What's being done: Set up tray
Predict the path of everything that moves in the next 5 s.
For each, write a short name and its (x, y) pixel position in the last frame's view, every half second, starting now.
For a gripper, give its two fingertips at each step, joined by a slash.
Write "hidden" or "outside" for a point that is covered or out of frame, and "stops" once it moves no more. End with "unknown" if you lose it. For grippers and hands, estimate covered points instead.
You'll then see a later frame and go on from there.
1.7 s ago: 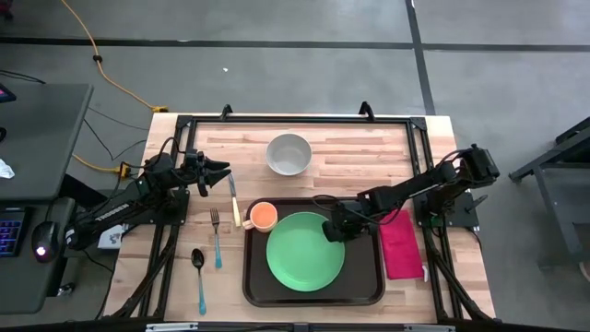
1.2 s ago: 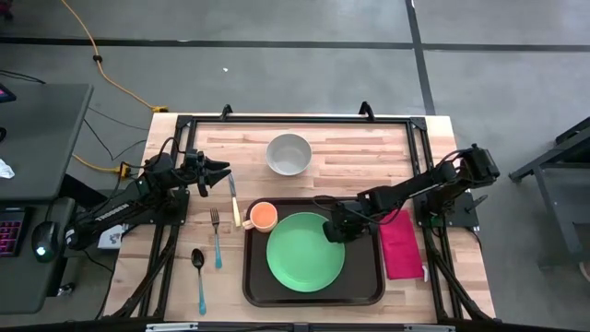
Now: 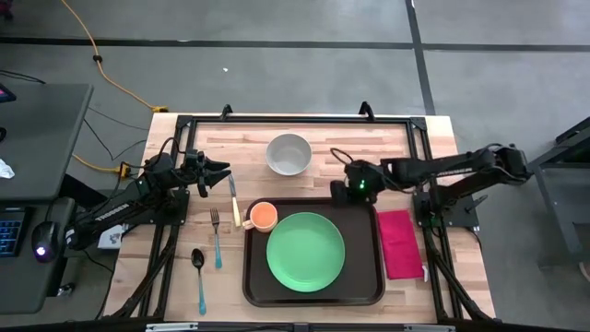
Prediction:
robot's right gripper: (332, 201)/(334, 202) (326, 176)/(328, 177) (326, 164)/(328, 164) (321, 157)/(323, 156) (310, 145)/(313, 143) (308, 139)/(311, 137) (309, 140)/(312, 138) (309, 145)/(312, 144) (309, 145)/(312, 144) (308, 148)/(310, 147) (310, 151)/(313, 150)

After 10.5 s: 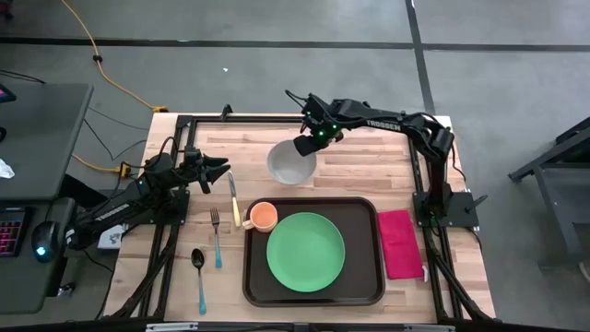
grey bowl: (291, 162) (294, 161) (296, 163) (297, 163) (295, 171) (299, 181) (300, 185) (301, 189) (303, 195) (304, 207) (305, 219)
robot's right gripper: (307, 151)/(307, 151) (311, 149)/(311, 149) (312, 152)/(312, 152) (313, 152)/(313, 152) (311, 160)/(311, 160) (314, 168)/(314, 168) (317, 172)/(317, 172) (317, 173)/(317, 173) (319, 179)/(319, 179) (319, 190)/(319, 190) (322, 201)/(322, 201)

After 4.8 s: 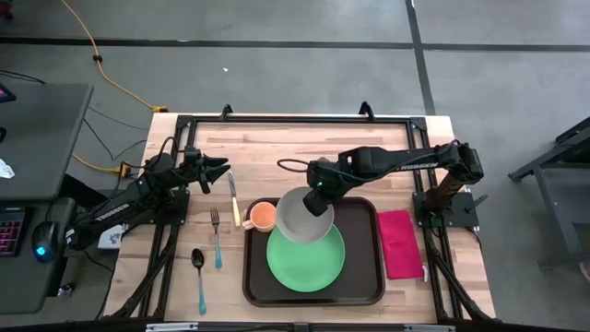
grey bowl: (304, 215) (307, 226) (307, 230) (308, 234) (307, 236) (304, 237) (302, 238) (302, 237) (304, 239) stops
robot's right gripper: (321, 197)/(321, 197) (323, 207)/(323, 207) (323, 208)/(323, 208) (324, 215)/(324, 215) (323, 215)/(323, 215) (319, 215)/(319, 215) (316, 217)/(316, 217) (317, 217)/(317, 217) (318, 219)/(318, 219) (317, 220)/(317, 220) (313, 228)/(313, 228)

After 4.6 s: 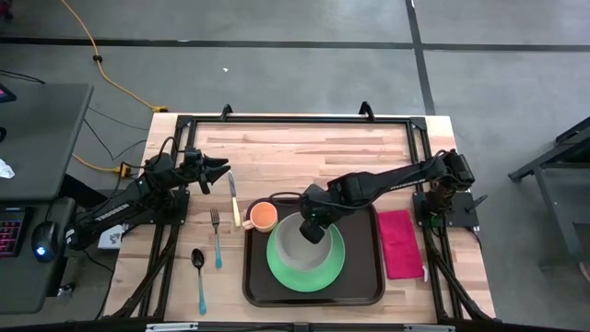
robot's right gripper: (317, 221)/(317, 221) (313, 228)/(313, 228) (316, 231)/(316, 231) (315, 232)/(315, 232) (316, 229)/(316, 229) (316, 228)/(316, 228) (316, 227)/(316, 227) (315, 234)/(315, 234) stops

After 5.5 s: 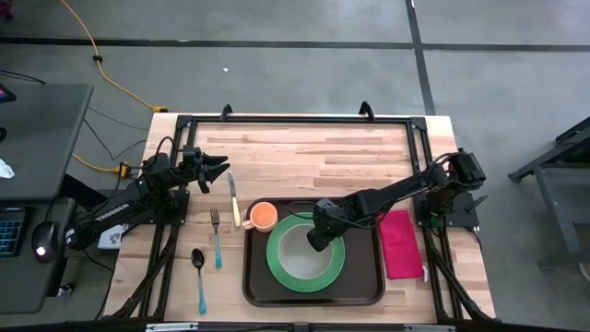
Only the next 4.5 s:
robot's right gripper: (320, 236)/(320, 236) (320, 235)/(320, 235) (319, 236)/(319, 236) (319, 236)/(319, 236) (319, 236)/(319, 236) (317, 237)/(320, 234) (317, 235)/(321, 232) (329, 226)/(332, 223) (330, 224)/(333, 221) (334, 224)/(338, 222)

